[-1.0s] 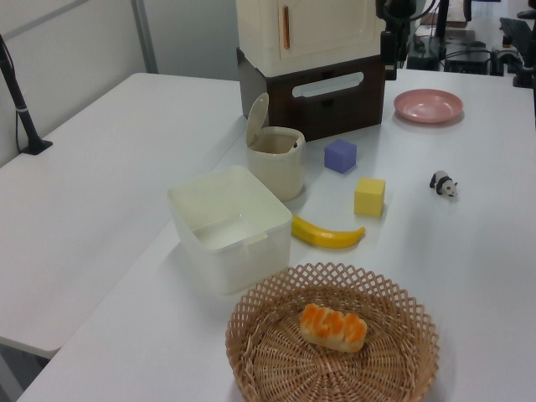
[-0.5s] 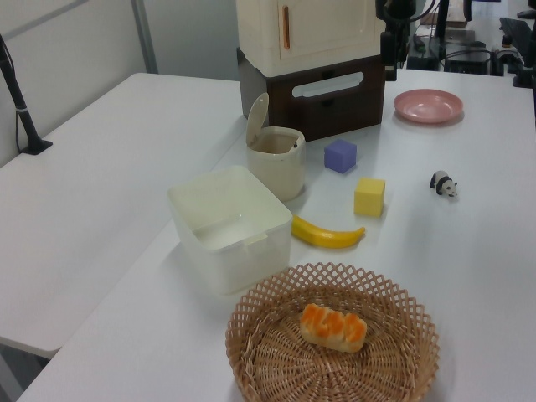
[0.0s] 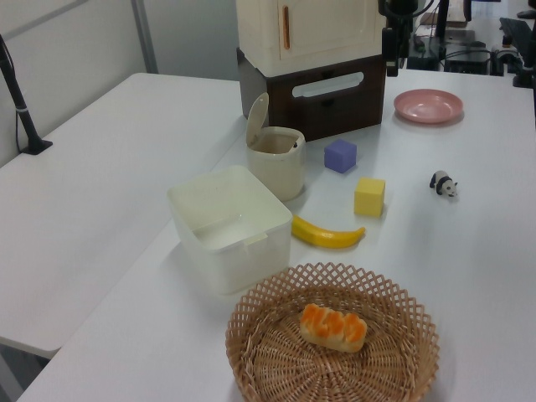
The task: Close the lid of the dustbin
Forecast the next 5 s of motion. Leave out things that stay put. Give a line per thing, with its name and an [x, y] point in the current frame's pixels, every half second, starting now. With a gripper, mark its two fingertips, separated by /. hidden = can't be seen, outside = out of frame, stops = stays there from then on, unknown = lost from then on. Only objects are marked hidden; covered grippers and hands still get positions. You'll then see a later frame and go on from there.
cream dustbin lid: [257, 119] [257, 119] [257, 119] [257, 119] [257, 119] [259, 120] [267, 126] [273, 135] [274, 140] stops
gripper: [404, 59]/[393, 76] [398, 71]/[388, 89] [385, 81]/[377, 94] [346, 81]/[344, 83] [268, 80]/[265, 82] [250, 89]/[247, 91] [281, 106]/[279, 108] [293, 137]/[291, 139] [293, 137]/[291, 139] [292, 137]/[290, 139] [325, 85]/[322, 88]

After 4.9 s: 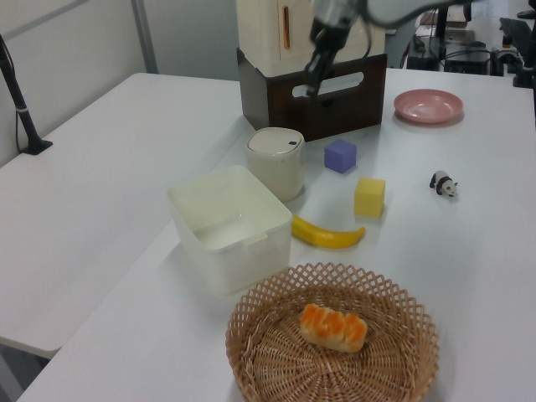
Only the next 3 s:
gripper: [312, 95]/[310, 98] [362, 71]/[353, 84] [378, 68]/[367, 86] [379, 68]/[367, 86] stops

